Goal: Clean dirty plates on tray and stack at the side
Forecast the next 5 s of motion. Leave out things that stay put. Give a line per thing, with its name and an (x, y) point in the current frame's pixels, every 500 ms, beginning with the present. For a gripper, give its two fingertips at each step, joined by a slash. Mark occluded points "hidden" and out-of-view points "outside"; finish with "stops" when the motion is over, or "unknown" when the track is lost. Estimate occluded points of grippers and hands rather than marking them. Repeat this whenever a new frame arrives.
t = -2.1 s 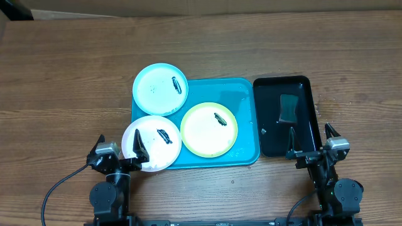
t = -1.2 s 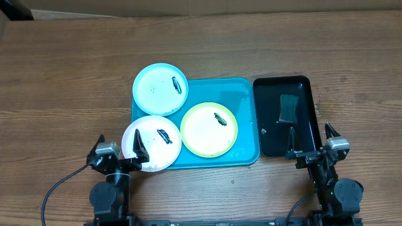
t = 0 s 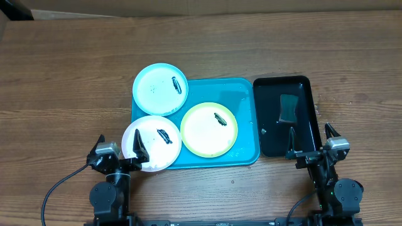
yellow plate: (209, 130) (209, 130) (209, 130) (209, 130) (209, 130) (209, 130) (209, 130) (207, 127) (203, 122) (213, 116) (216, 115)
robot's left gripper: (104, 137)/(136, 132) (104, 137)/(136, 132) (109, 132)/(142, 130) (122, 143)/(154, 139) (144, 127)/(162, 117) (160, 124)/(167, 122) (160, 121)/(171, 119) (159, 120)/(171, 119) (158, 121)/(170, 119) (159, 120)/(170, 118) (163, 120)/(178, 117)
robot's right gripper: (290, 129)/(324, 124) (290, 129)/(324, 124) (290, 127)/(323, 124) (295, 117)/(327, 117) (283, 80)/(306, 85) (231, 103)/(244, 99) (226, 112)/(236, 108) (228, 112)/(231, 111) (229, 112)/(229, 112) (240, 110)/(240, 110) (239, 106)/(250, 103)

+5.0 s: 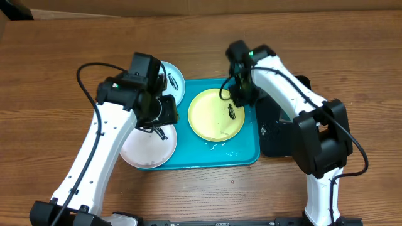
robot's left gripper: (163, 120)/(178, 117) (174, 120)/(188, 117) (179, 121)/(190, 118) (188, 118)/(197, 117) (187, 118)/(195, 117) (186, 119)/(192, 118) (186, 118)/(190, 118) stops
robot's right gripper: (239, 106)/(250, 103) (265, 78)/(282, 77) (293, 74)/(311, 77) (290, 75)/(308, 77) (290, 75)/(308, 77) (291, 76)/(308, 78) (290, 82)/(306, 84) (290, 82)/(306, 84) (284, 88)/(303, 91) (279, 105)/(298, 108) (279, 109)/(296, 111)

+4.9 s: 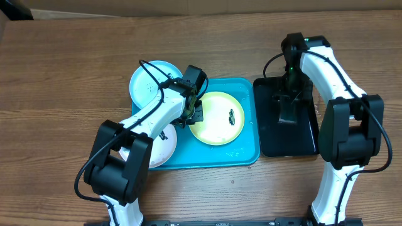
dark green sponge: (288, 109) (288, 109) (288, 109) (288, 110) (286, 111) (283, 113) stops
robot's right gripper: (279, 107)/(297, 110) (280, 111)/(296, 113) (281, 110)/(296, 112) (289, 114)/(290, 114) (289, 116)/(290, 116) (280, 117)/(283, 117) (277, 117)/(286, 118) (276, 114)/(288, 115) (279, 111)/(291, 112) (276, 113)/(289, 115) (282, 117)/(282, 117)

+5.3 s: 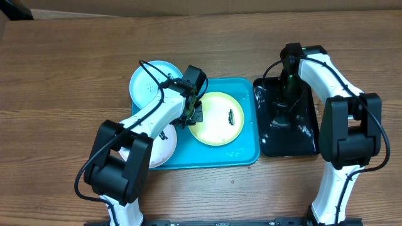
dark green sponge: (281, 114) (282, 113) (284, 109) (286, 108) (287, 110) (287, 110) (274, 104) (244, 101) (230, 112) (232, 117) (231, 117)
robot's right gripper: (282, 117)/(283, 117) (283, 118)/(283, 118) (287, 107)/(287, 107) (287, 110)/(287, 110) (288, 111)/(288, 111) (289, 114)/(289, 114) (283, 100)/(283, 100) (229, 100)/(229, 100) (228, 111)/(228, 111) (232, 116)/(232, 116) (231, 117)/(231, 117)

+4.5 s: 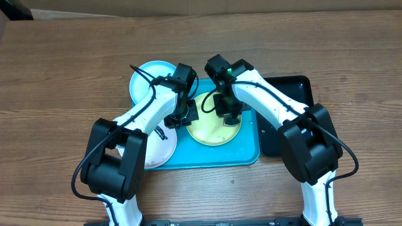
yellow plate: (214, 119) (214, 119) (211, 119) (212, 119) (212, 118) (212, 117) (218, 120) (226, 105) (241, 89) (279, 90) (308, 90)
dark green sponge: (232, 117) (231, 117) (209, 123) (236, 90) (285, 106) (293, 110) (292, 110) (292, 110) (292, 110) hidden hidden
robot's left gripper: (185, 124)/(185, 124) (185, 124)/(185, 124) (183, 124)/(183, 124) (184, 124)/(184, 124) (184, 122)/(184, 122) (180, 125)/(187, 123) (191, 125)/(191, 125) (189, 106)/(189, 106) (213, 88)/(213, 88) (259, 89)/(259, 89) (293, 83)/(293, 83)
robot's right gripper: (232, 116)/(232, 116) (231, 117)/(231, 117) (208, 129)/(208, 129) (243, 92)/(243, 92) (294, 106)/(294, 106) (286, 97)/(310, 99) (339, 74)/(370, 89) (348, 70)/(378, 87) stops

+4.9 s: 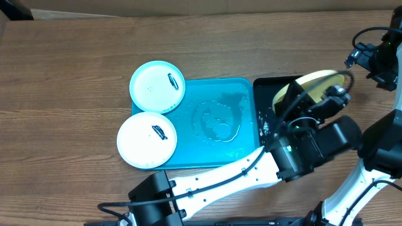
yellow plate: (308, 90) (307, 90) (305, 90) (304, 91) (291, 91) (251, 83) (129, 60) (74, 88) (76, 94) (96, 98) (98, 98)
robot's left gripper: (291, 84)/(291, 84) (294, 83)/(294, 83) (294, 83)/(294, 83) (294, 83)/(294, 83) (270, 98)/(271, 98) (221, 73)/(221, 73) (96, 78)/(96, 78) (49, 107)/(49, 107) (53, 114)/(53, 114) (74, 113)/(74, 113) (74, 114)/(75, 114)

